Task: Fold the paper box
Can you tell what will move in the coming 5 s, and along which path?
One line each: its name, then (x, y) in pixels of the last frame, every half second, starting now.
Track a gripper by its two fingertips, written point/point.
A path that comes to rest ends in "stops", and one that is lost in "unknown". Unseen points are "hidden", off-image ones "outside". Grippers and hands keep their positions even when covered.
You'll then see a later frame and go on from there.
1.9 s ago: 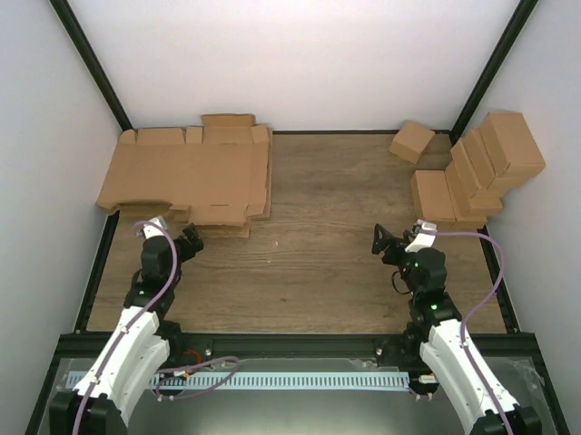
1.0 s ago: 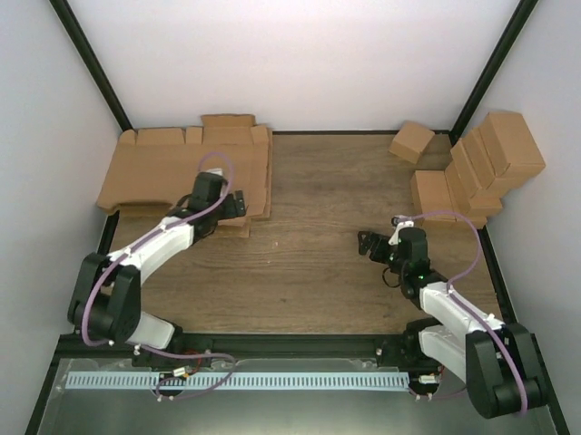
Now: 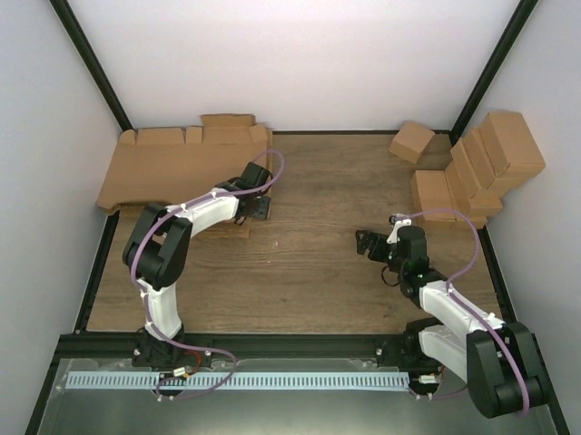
brown cardboard box blank: (192, 171) (192, 171) (191, 171) (187, 167) (188, 167) (237, 187) (264, 205) (271, 211) (271, 211) (268, 210) (269, 195)
robot's left gripper: (245, 204)/(262, 208) (244, 205)/(265, 210) (243, 200)/(253, 202) (243, 195)/(243, 195) (247, 195)/(248, 195) (293, 209)/(294, 209) (271, 198)/(301, 206) (203, 211)/(232, 199) (185, 209)/(215, 196) (176, 201)/(207, 187) (184, 187)/(215, 177)
robot's right gripper: (356, 232)/(383, 238) (356, 232)/(383, 238) (356, 232)/(383, 238) (356, 232)/(383, 238) (356, 233)/(383, 238) (356, 233)/(382, 239) (351, 214)/(377, 223) (335, 221)/(355, 232) (333, 239)/(347, 249) (330, 238)/(334, 241) (336, 219)/(336, 219)

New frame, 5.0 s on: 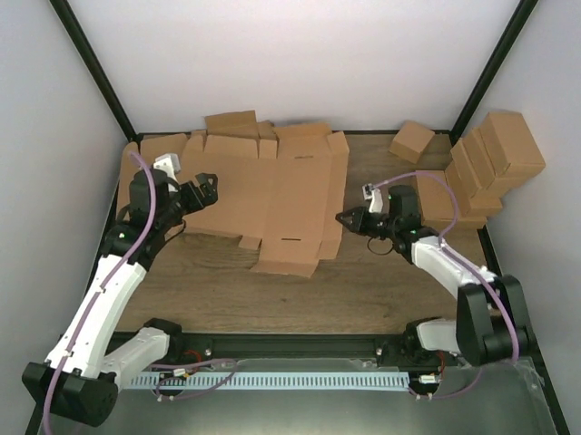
brown cardboard box blank: (270, 194) (289, 183) (298, 181) (295, 186) (294, 185) (295, 185) (299, 185) (295, 170) (285, 150) (268, 128) (251, 106)
robot's left gripper: (185, 188)/(216, 177) (199, 198)/(230, 189) (196, 205)/(224, 195) (204, 191)/(220, 184) (205, 189)/(219, 180) (219, 186)/(220, 185) (223, 181)/(224, 181) (225, 195)/(226, 194) (250, 234)/(254, 233) (221, 192)/(239, 192) (141, 126)/(172, 131)
robot's right gripper: (337, 217)/(337, 217) (354, 207)/(354, 207) (359, 206)/(360, 206) (357, 208)/(357, 208) (355, 207)/(355, 207) (355, 209)/(355, 209) (357, 210)/(357, 210) (356, 179)/(356, 179) (349, 158)/(351, 158) (325, 143)/(326, 143) (325, 123)/(325, 122)

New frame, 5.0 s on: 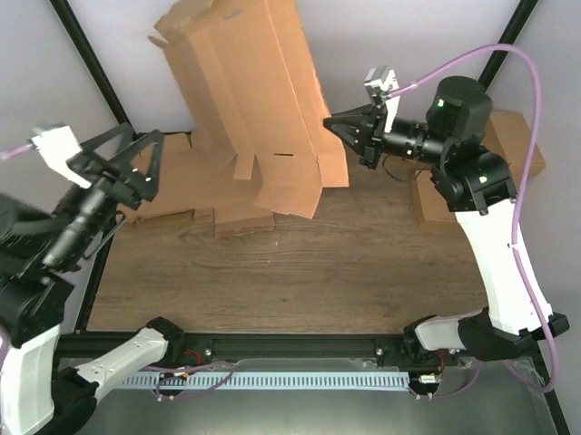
brown cardboard box blank: (250, 104) (252, 161) (257, 226) (247, 262) (250, 267) (265, 263) (260, 265) (257, 269) stops
robot's left gripper: (132, 124)/(163, 131) (118, 125)/(152, 135) (182, 128)/(219, 131) (198, 134)/(237, 135) (209, 159)/(244, 159) (216, 172)/(248, 172) (232, 194)/(261, 195) (236, 202)/(263, 203) (245, 207)/(269, 209) (250, 211)/(273, 214) (247, 211)/(270, 214)
robot's right gripper: (325, 122)/(325, 122) (331, 167)/(331, 167) (317, 191)/(317, 191) (292, 200)/(292, 200) (293, 203)/(293, 203) (285, 187)/(285, 187) (282, 209)/(282, 208) (277, 230)/(276, 215) (272, 245)/(276, 207) (265, 244)/(282, 204) (301, 224)/(328, 220)

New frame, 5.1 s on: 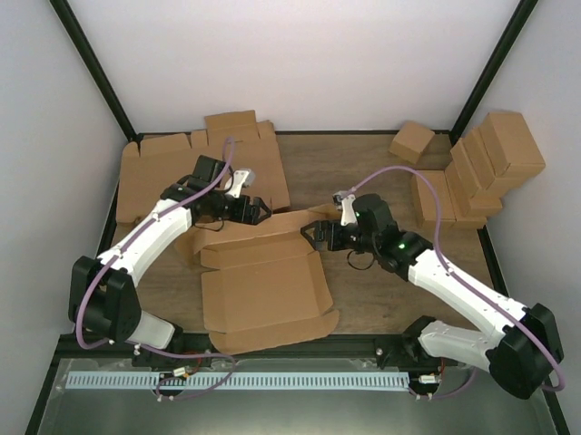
robot's left gripper: (248, 211)/(270, 214) (248, 212)/(271, 217) (259, 212)/(281, 224) (260, 213)/(279, 235) (263, 213)/(280, 236) (255, 208)/(276, 231) (252, 207)/(275, 228) (254, 214)/(274, 233) stops
robot's right gripper: (302, 230)/(328, 228) (301, 221)/(319, 221) (299, 223)/(312, 222) (297, 221)/(308, 220) (292, 218)/(303, 217) (280, 204)/(291, 202) (278, 202)/(293, 198) (293, 209)/(308, 206) (294, 212)/(315, 208) (296, 216)/(318, 213) (312, 220)/(329, 219)

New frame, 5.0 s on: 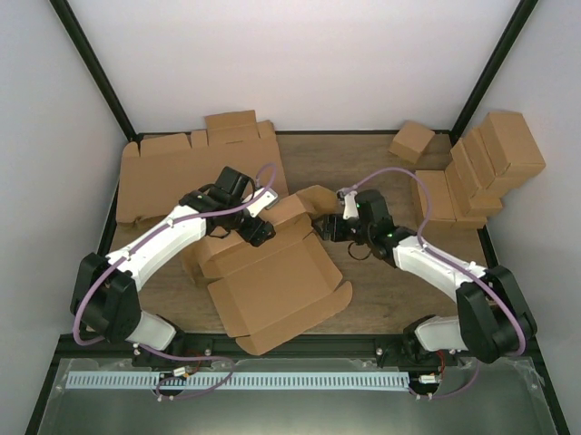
brown cardboard box blank: (268, 267) (268, 267) (268, 267) (267, 268) (267, 268) (267, 268) (267, 268) (269, 267) (273, 265) (274, 260) (275, 257)
robot's left gripper: (257, 218)/(274, 235) (257, 218)/(274, 235) (257, 218)/(274, 235) (257, 219)/(274, 235) (257, 219)/(274, 235) (257, 219)/(274, 235) (257, 219)/(274, 235) (258, 220)/(275, 236) (255, 218)/(272, 229) (250, 213)/(266, 220) (250, 210)/(265, 216)
robot's right gripper: (313, 222)/(330, 221) (321, 226)/(323, 227) (316, 225)/(316, 225) (301, 229)/(301, 229) (299, 236)/(299, 236) (314, 225)/(318, 225) (320, 214)/(337, 213) (321, 207)/(327, 206) (313, 207)/(314, 207) (303, 201)/(303, 201) (300, 200)/(300, 200)

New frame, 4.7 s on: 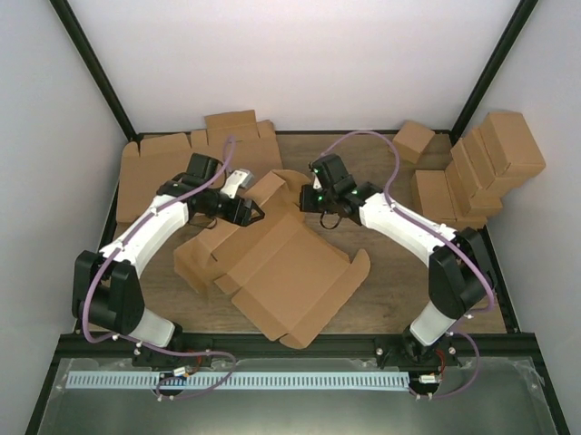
brown cardboard box blank: (274, 257) (275, 257) (276, 256) (278, 262) (279, 269) (280, 271) (281, 272) stops
robot's left gripper: (248, 210)/(264, 216) (251, 210)/(266, 215) (251, 208)/(265, 212) (254, 218)/(270, 225) (258, 221)/(274, 232) (259, 221)/(274, 233) (260, 222)/(275, 235) (264, 223)/(279, 238) stops
robot's right gripper: (300, 199)/(300, 199) (299, 199)/(299, 199) (294, 197)/(295, 197) (301, 216)/(302, 216) (290, 230)/(300, 230) (313, 217)/(325, 215) (312, 198)/(322, 198) (299, 231)/(307, 226) (310, 229)/(322, 222) (325, 210)/(340, 199) (324, 199)/(334, 197)

